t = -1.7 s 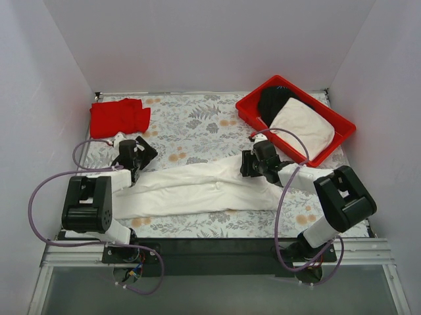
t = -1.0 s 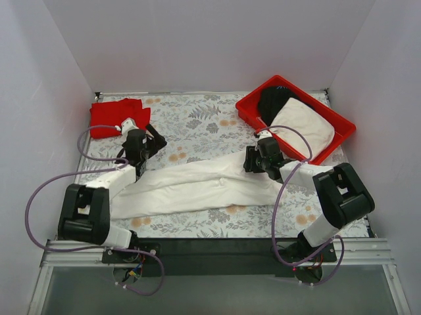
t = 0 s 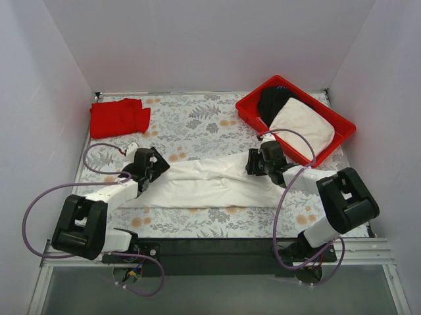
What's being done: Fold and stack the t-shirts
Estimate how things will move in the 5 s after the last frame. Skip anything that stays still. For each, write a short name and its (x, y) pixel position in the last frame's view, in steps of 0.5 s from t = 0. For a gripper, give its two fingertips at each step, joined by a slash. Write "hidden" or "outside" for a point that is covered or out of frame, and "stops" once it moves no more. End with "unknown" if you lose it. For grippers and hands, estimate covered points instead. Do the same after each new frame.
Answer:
white t-shirt with black print: (201, 184) (203, 179) stops
robot's left gripper: (150, 177)/(166, 164) (146, 160)/(160, 147) (145, 164)/(159, 151) (134, 166)/(150, 152) (131, 166)/(146, 152) (131, 168)/(146, 153) (131, 168)/(146, 154) (131, 163)/(146, 149) (145, 150)/(160, 137) (156, 153)/(172, 142) (153, 162)/(169, 151)
robot's right gripper: (247, 167)/(256, 167) (248, 165)/(258, 165) (249, 163)/(259, 162) (233, 158)/(242, 156) (231, 162)/(238, 160) (232, 162)/(233, 162) (226, 175)/(228, 174) (222, 188)/(228, 184) (230, 176)/(239, 172) (232, 192)/(240, 189) (227, 188)/(235, 184)

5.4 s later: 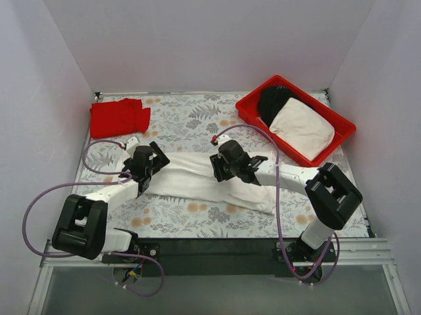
white t-shirt with black print: (205, 177) (205, 177) (205, 177) (205, 177) (205, 178) (205, 178) (196, 172) (184, 165) stops
robot's left gripper: (147, 167)/(164, 156) (146, 155)/(163, 144) (146, 162)/(164, 151) (142, 173)/(159, 161) (148, 159)/(165, 147) (158, 165)/(175, 155) (152, 175)/(169, 164) (153, 184)/(170, 172) (160, 181)/(178, 171) (157, 177)/(177, 168) (159, 185)/(178, 176)
robot's right gripper: (215, 174)/(223, 170) (196, 159)/(204, 154) (189, 166)/(197, 162) (190, 168)/(198, 164) (214, 168)/(223, 163) (244, 171)/(254, 169) (232, 160)/(242, 158) (207, 138)/(215, 135) (205, 135)/(215, 131) (219, 138)/(230, 134) (216, 144)/(227, 141)

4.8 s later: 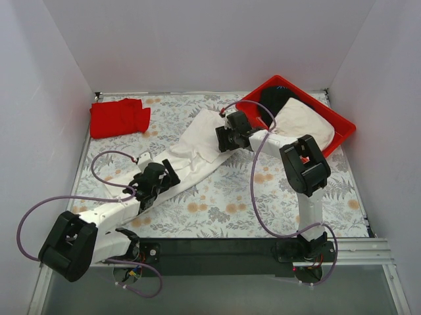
white t-shirt with black print: (182, 163) (178, 166) (183, 169) (186, 171) (187, 171) (187, 171) (189, 169) (194, 166) (198, 163) stops
robot's left gripper: (157, 185)/(176, 175) (167, 185)/(185, 176) (189, 188)/(207, 180) (208, 169)/(228, 163) (177, 192)/(198, 186) (181, 197)/(201, 190) (195, 191)/(214, 184) (210, 187)/(229, 182) (203, 166)/(224, 163) (170, 196)/(193, 189) (166, 213)/(187, 205)
robot's right gripper: (220, 148)/(231, 144) (208, 134)/(218, 131) (202, 122)/(212, 120) (212, 121)/(223, 118) (205, 145)/(216, 138) (198, 151)/(209, 145) (200, 140)/(211, 135) (203, 137)/(214, 132) (215, 137)/(227, 131) (219, 192)/(232, 185) (217, 215)/(229, 208)

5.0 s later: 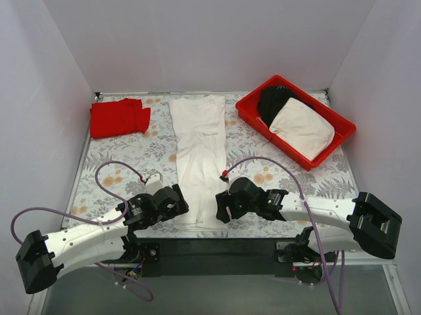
white t-shirt with black print: (200, 162) (200, 162) (200, 162) (200, 162) (203, 166) (204, 168) (204, 163) (204, 156) (203, 149) (203, 144) (203, 141)
robot's left gripper: (166, 213)/(187, 205) (169, 223)/(187, 218) (171, 226)/(184, 223) (175, 226)/(178, 225) (182, 229)/(184, 229) (189, 235)/(191, 236) (192, 221)/(194, 221) (188, 195)/(190, 195) (188, 173)/(190, 173) (187, 155)/(188, 155) (186, 148)/(188, 147)
robot's right gripper: (217, 215)/(229, 208) (218, 223)/(230, 217) (216, 225)/(229, 219) (218, 225)/(226, 222) (223, 224)/(225, 223) (232, 232)/(234, 231) (229, 215)/(231, 214) (224, 191)/(226, 190) (224, 172)/(226, 171) (222, 151)/(224, 150) (224, 144)/(225, 143)

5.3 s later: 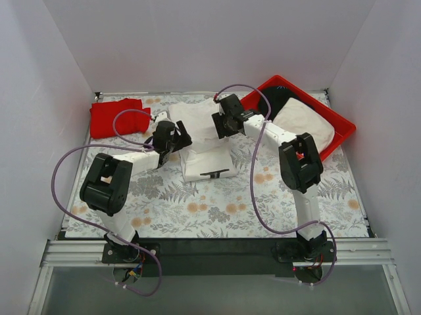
white t-shirt with black print: (203, 140) (203, 140) (203, 140) (203, 140) (203, 140) (203, 140) (203, 140) (202, 140) (210, 154) (218, 167) (222, 188)
robot's left gripper: (174, 143)/(189, 137) (173, 147)/(191, 140) (190, 166)/(206, 161) (189, 172)/(205, 168) (180, 172)/(198, 167) (176, 181)/(193, 175) (180, 179)/(192, 175) (185, 180)/(191, 178) (188, 185)/(190, 185) (195, 205)/(197, 205) (197, 229)/(199, 229)
robot's right gripper: (220, 135)/(229, 132) (219, 142)/(231, 137) (209, 157)/(219, 152) (201, 138)/(212, 134) (218, 143)/(231, 139) (226, 173)/(238, 169) (225, 174)/(236, 171) (226, 173)/(231, 172) (230, 183)/(232, 183) (240, 205)/(242, 204) (244, 231)/(245, 230)

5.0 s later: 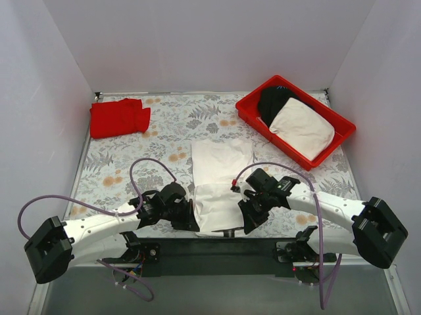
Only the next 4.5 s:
white t-shirt with black print: (222, 188) (224, 196) (223, 186) (223, 178) (224, 174) (225, 169) stops
robot's left gripper: (198, 230)/(200, 230) (201, 230)/(203, 231) (207, 200)/(209, 200) (205, 179)/(206, 179) (205, 164)/(207, 164) (205, 155)/(207, 155) (209, 150)/(210, 150) (205, 144)/(212, 142) (199, 139)/(216, 137) (208, 173)/(224, 171)
robot's right gripper: (244, 232)/(246, 231) (242, 236)/(243, 235) (240, 209)/(241, 208) (240, 188)/(241, 187) (242, 173)/(244, 172) (248, 165)/(250, 164) (250, 162)/(252, 161) (248, 152)/(258, 150) (241, 140)/(254, 137) (229, 152)/(240, 149)

